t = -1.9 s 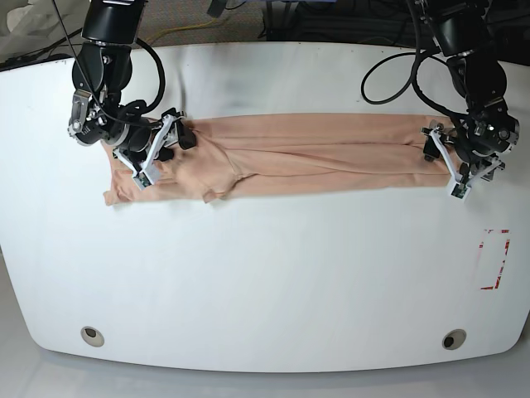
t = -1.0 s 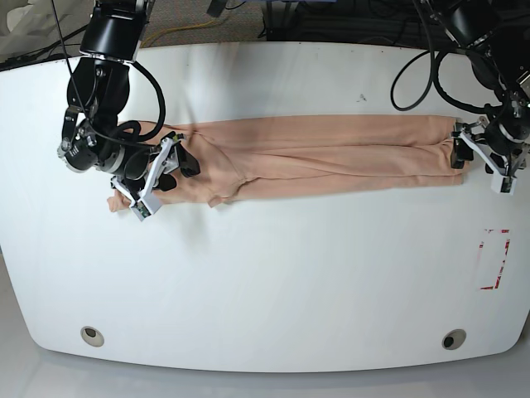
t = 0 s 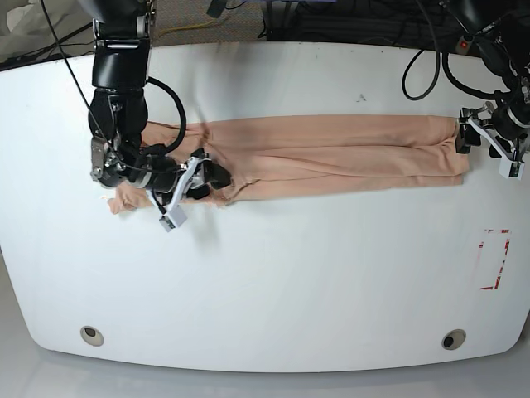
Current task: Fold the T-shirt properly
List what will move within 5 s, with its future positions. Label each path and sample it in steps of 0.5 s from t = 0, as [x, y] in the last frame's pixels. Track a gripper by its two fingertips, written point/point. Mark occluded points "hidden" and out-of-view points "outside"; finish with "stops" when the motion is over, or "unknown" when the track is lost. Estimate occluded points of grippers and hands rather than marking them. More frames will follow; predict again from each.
peach T-shirt with yellow emoji print: [282, 160] [282, 160] [282, 160] [282, 160] [284, 158] [265, 162] [254, 163] [246, 164] [243, 163] stops
robot's left gripper: [491, 161]/[462, 157] [475, 157]/[449, 157] [466, 163]/[443, 166] [450, 158]/[444, 159] [452, 163]/[451, 163] [393, 183]/[391, 182] [329, 183]/[327, 182] [308, 190]/[297, 184] [266, 205]/[248, 189] [302, 208]/[283, 191] [428, 194]/[407, 184]
robot's right gripper: [223, 185]/[206, 193] [189, 162]/[170, 169] [191, 158]/[172, 164] [191, 159]/[173, 164] [192, 158]/[174, 164] [193, 158]/[175, 163] [193, 158]/[175, 163] [193, 158]/[175, 164] [193, 159]/[175, 164] [192, 159]/[174, 166] [239, 185]/[223, 196]

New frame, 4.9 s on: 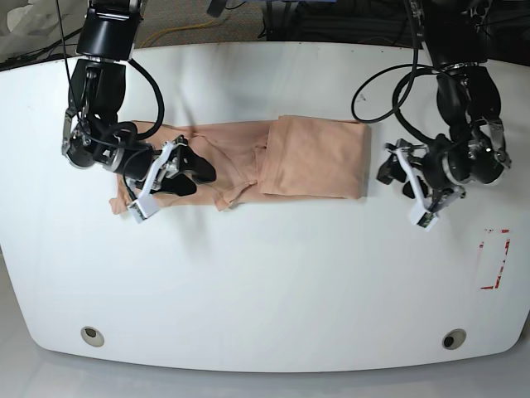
peach T-shirt with yellow emoji print: [242, 163] [242, 163] [240, 163] [240, 164] [240, 164] [240, 164] [240, 165] [240, 164] [231, 168] [226, 178] [242, 180]
robot's left gripper: [410, 196]/[389, 185] [460, 182]/[438, 173] [455, 174]/[434, 165] [395, 188]/[375, 175] [343, 198]/[324, 179] [351, 177]/[333, 159] [349, 174]/[331, 157] [358, 179]/[339, 163] [334, 179]/[314, 164] [286, 178]/[267, 165] [287, 179]/[267, 168]
robot's right gripper: [218, 184]/[201, 194] [271, 184]/[252, 195] [269, 190]/[267, 191] [275, 197]/[259, 207] [193, 211]/[169, 216] [111, 179]/[92, 173] [147, 183]/[124, 175] [160, 182]/[152, 181] [143, 194]/[140, 195] [183, 212]/[180, 213] [242, 196]/[239, 198]

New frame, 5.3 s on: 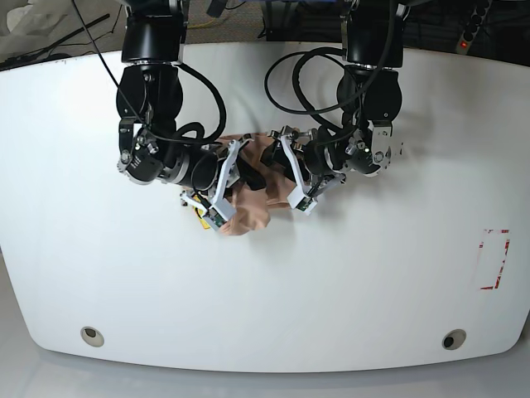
peach T-shirt with yellow emoji print: [247, 180] [248, 177] [247, 176] [247, 174] [249, 173] [251, 172] [256, 172] [257, 172] [257, 172] [254, 172] [248, 173]
robot's left gripper: [287, 179]/[267, 168] [298, 184]/[278, 174] [356, 194]/[341, 189] [416, 192]/[401, 186] [391, 185]/[376, 177] [388, 181]/[373, 172] [388, 184]/[373, 176] [373, 203]/[358, 191] [328, 188]/[314, 174] [294, 174]/[281, 159] [288, 178]/[275, 162]
robot's right gripper: [261, 188]/[259, 190] [278, 174]/[251, 194] [304, 196]/[274, 217] [316, 193]/[287, 222] [245, 196]/[214, 215] [302, 177]/[288, 188] [328, 217]/[314, 226] [294, 146]/[280, 159] [254, 169]/[232, 187] [220, 227]/[199, 238] [213, 214]/[193, 222]

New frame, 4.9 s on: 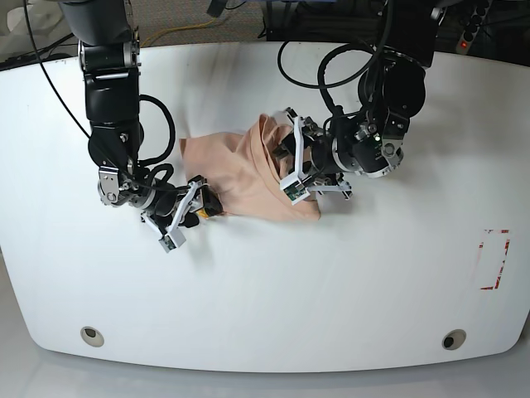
peach T-shirt with yellow emoji print: [251, 172] [238, 175] [239, 174] [248, 171] [272, 177] [277, 179] [281, 180] stops
robot's left gripper: [288, 178]/[276, 162] [292, 181]/[280, 165] [295, 146]/[285, 129] [292, 183]/[282, 167] [323, 240]/[310, 223] [363, 216]/[349, 201] [334, 172]/[320, 159] [330, 162]/[316, 149] [351, 196]/[323, 183] [347, 223]/[315, 215] [326, 234]/[315, 232]
robot's right gripper: [215, 215]/[195, 222] [183, 222]/[162, 230] [182, 224]/[161, 233] [183, 181]/[166, 191] [229, 139]/[212, 151] [242, 148]/[224, 162] [197, 209]/[177, 221] [227, 246]/[211, 252] [252, 219]/[237, 224] stops

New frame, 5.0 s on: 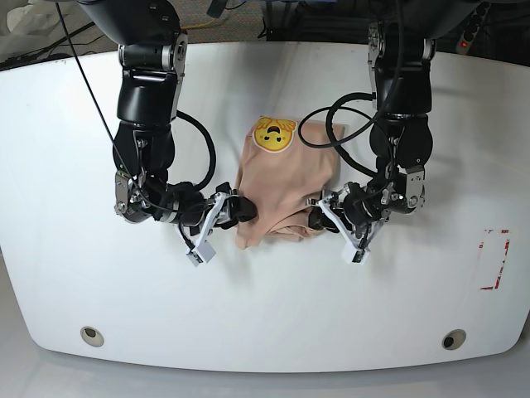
peach T-shirt with yellow emoji print: [285, 181] [285, 181] [285, 181] [285, 181] [281, 181] [270, 188] [262, 193] [256, 195] [255, 195] [246, 188] [239, 185]
robot's left gripper: [326, 234]/[315, 232] [312, 255]/[308, 254] [335, 255]/[319, 250] [347, 232]/[321, 224] [303, 225]/[297, 223] [295, 237]/[294, 237] [303, 259]/[288, 252] [299, 231]/[275, 213] [301, 188]/[278, 169] [283, 169]/[262, 151] [280, 163]/[260, 145]
robot's right gripper: [250, 217]/[234, 222] [249, 217]/[234, 222] [249, 225]/[231, 231] [252, 234]/[221, 243] [265, 236]/[237, 241] [249, 245]/[247, 246] [232, 256]/[229, 256] [224, 255]/[195, 263] [261, 244]/[236, 258] [265, 231]/[243, 239] [227, 253]/[205, 260]

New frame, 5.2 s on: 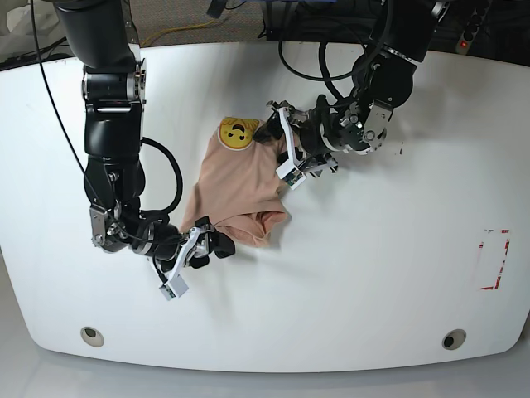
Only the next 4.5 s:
robot's left gripper: [280, 163]/[260, 144] [281, 163]/[260, 145] [279, 160]/[259, 141] [278, 155]/[258, 137] [278, 155]/[258, 136] [278, 154]/[257, 136] [277, 152]/[257, 134] stops
robot's right gripper: [231, 255]/[209, 262] [265, 231]/[261, 234] [263, 217]/[259, 219] [236, 254]/[231, 256] [243, 256]/[239, 258] [268, 219]/[264, 222] [249, 230]/[245, 234] [224, 267]/[219, 270] [229, 270]/[224, 273] [248, 214]/[243, 217]

